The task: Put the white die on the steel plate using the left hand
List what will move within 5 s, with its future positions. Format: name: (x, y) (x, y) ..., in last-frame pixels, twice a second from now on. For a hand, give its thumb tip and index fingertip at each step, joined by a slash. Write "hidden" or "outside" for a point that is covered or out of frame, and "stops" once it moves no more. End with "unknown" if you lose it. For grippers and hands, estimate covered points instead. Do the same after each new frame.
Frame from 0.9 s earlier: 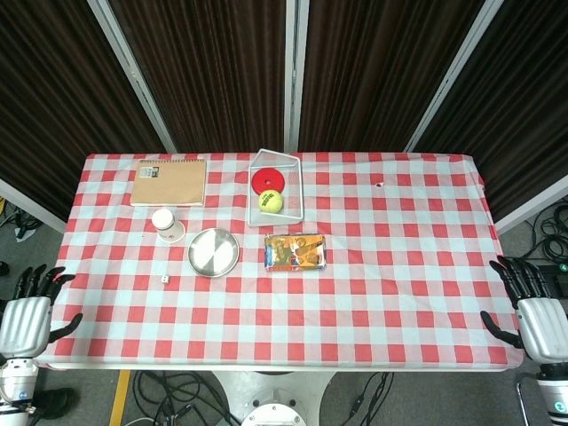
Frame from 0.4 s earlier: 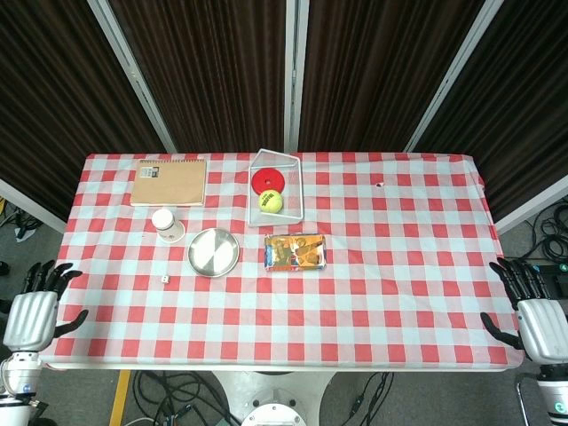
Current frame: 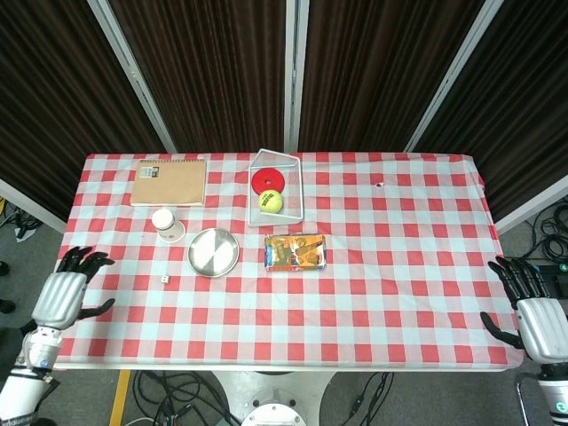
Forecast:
white die: (165, 280) (165, 280) (165, 280) (165, 280) (183, 266) (206, 261) (225, 261) stops
left robot hand: (114, 300)/(114, 262) (166, 290)/(170, 265) (168, 288)/(170, 270) (167, 285)/(167, 274) (184, 271)/(185, 261) (202, 265)/(204, 250) (187, 263)/(188, 240) (161, 245)/(149, 211) (170, 236)/(158, 201) (173, 231)/(163, 209) (176, 228)/(169, 210)

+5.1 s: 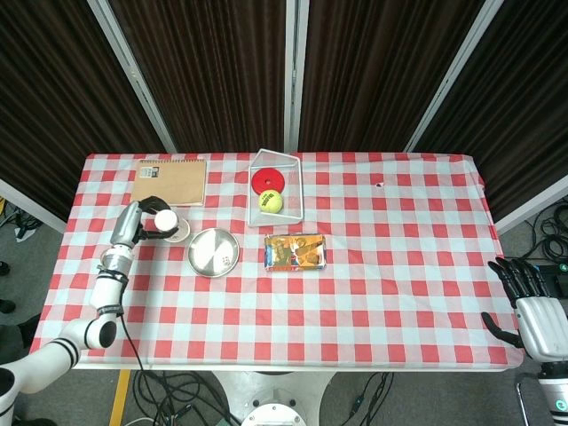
white paper cup: (172, 226) (212, 248) (218, 251) (209, 247) (212, 249) (209, 248) (211, 248) (208, 247) (210, 250) (207, 247) (206, 246)
left robot hand: (177, 228)/(170, 209) (221, 256)/(218, 235) (227, 259)/(225, 238) (216, 253)/(212, 231) (221, 258)/(218, 236) (217, 256)/(214, 235) (219, 256)/(217, 236) (217, 255)/(214, 235) (219, 259)/(216, 238) (215, 256)/(212, 236) (215, 254)/(211, 233)
right robot hand: (484, 312)/(488, 262) (482, 313)/(486, 263) (482, 313)/(486, 263) (481, 313)/(485, 263) (480, 314)/(483, 263) (474, 317)/(475, 266) (472, 316)/(473, 266) stops

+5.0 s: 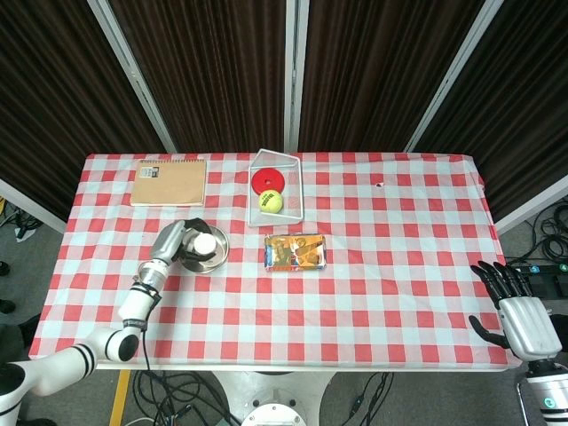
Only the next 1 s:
white paper cup: (206, 246) (180, 238) (156, 243)
left robot hand: (215, 254)/(211, 233) (186, 241)/(179, 222) (162, 245)/(151, 210)

